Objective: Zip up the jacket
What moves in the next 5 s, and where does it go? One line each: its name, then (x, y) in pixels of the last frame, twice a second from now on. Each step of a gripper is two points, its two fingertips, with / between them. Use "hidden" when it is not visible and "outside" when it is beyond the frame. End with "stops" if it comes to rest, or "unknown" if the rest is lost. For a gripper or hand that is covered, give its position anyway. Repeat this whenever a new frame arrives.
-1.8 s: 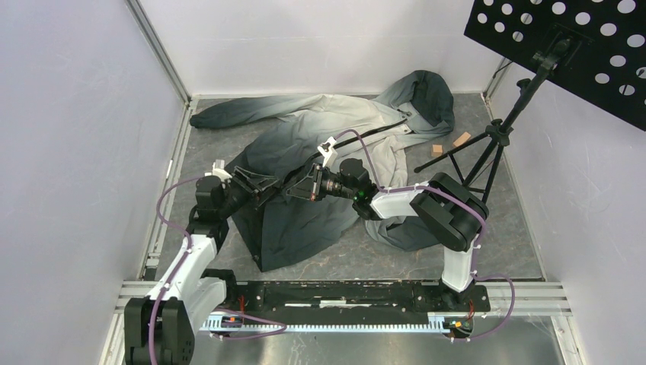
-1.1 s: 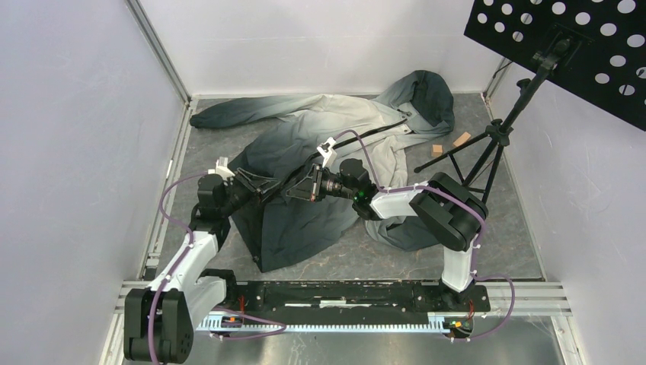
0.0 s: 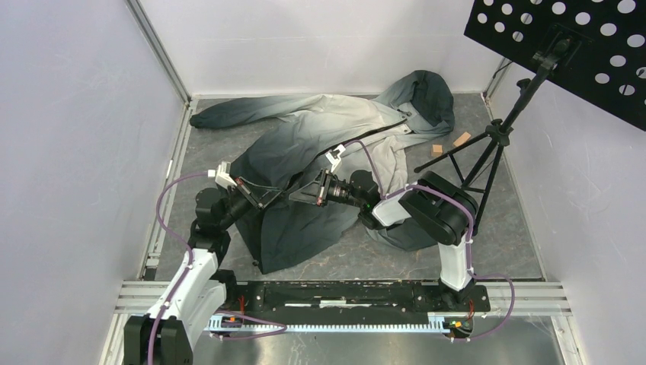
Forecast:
robot's left gripper: (280, 189)/(280, 189) (281, 190)/(281, 190) (282, 193)/(282, 193) (282, 195)/(282, 195) (283, 202)/(283, 202) stops
robot's right gripper: (291, 195)/(291, 195) (292, 196)/(292, 196) (294, 198)/(294, 198) (295, 199)/(295, 199) (307, 203)/(311, 202) (302, 210)/(315, 191) (294, 233)/(300, 216) (282, 222)/(288, 208) (280, 220)/(287, 208) (280, 219)/(287, 208) (281, 218)/(292, 204)

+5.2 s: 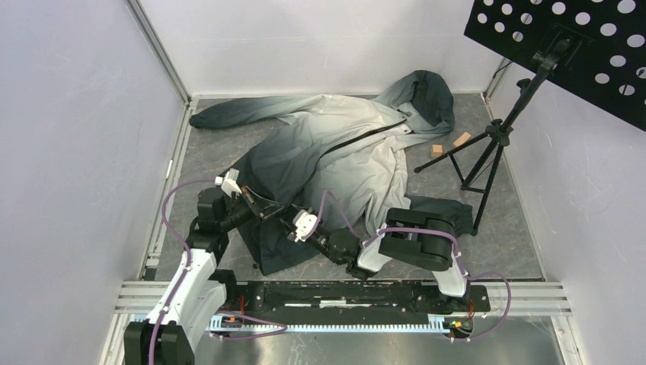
robot's left gripper: (283, 205)/(283, 205) (283, 205)/(283, 205) (283, 205)/(283, 205) (283, 205)/(283, 205) (283, 205)/(283, 205) (283, 205)/(283, 205) (283, 205)/(283, 205) (282, 205)/(282, 205) (277, 200)/(277, 200) (268, 203)/(268, 203) (253, 191)/(253, 191)
robot's right gripper: (280, 218)/(290, 205) (278, 218)/(290, 204) (279, 216)/(290, 203) (285, 215)/(294, 205) (287, 214)/(294, 207) (285, 213)/(289, 208) (286, 211)/(287, 209) (287, 208)/(287, 208) (284, 200)/(284, 200) (290, 184)/(290, 184) (296, 164)/(296, 164)

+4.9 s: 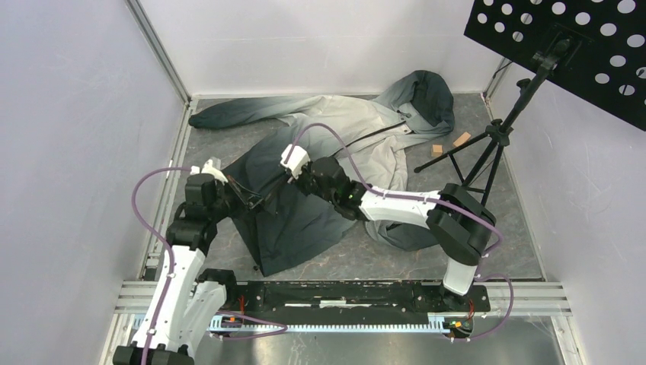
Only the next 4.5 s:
robot's left gripper: (260, 196)/(260, 196) (242, 192)/(242, 192) (249, 186)/(249, 186) (245, 189)/(245, 189) (236, 194)/(236, 194) (227, 197)/(227, 197) (231, 196)/(231, 196) (217, 197)/(230, 186) (247, 172)/(266, 173) (254, 151)/(273, 179)
robot's right gripper: (292, 171)/(292, 171) (327, 147)/(327, 147) (346, 134)/(346, 134) (327, 146)/(327, 146) (313, 159)/(313, 159) (399, 128)/(399, 128) (408, 111)/(408, 111) (391, 120)/(415, 106) (353, 155)/(377, 137) (428, 150)/(466, 135)

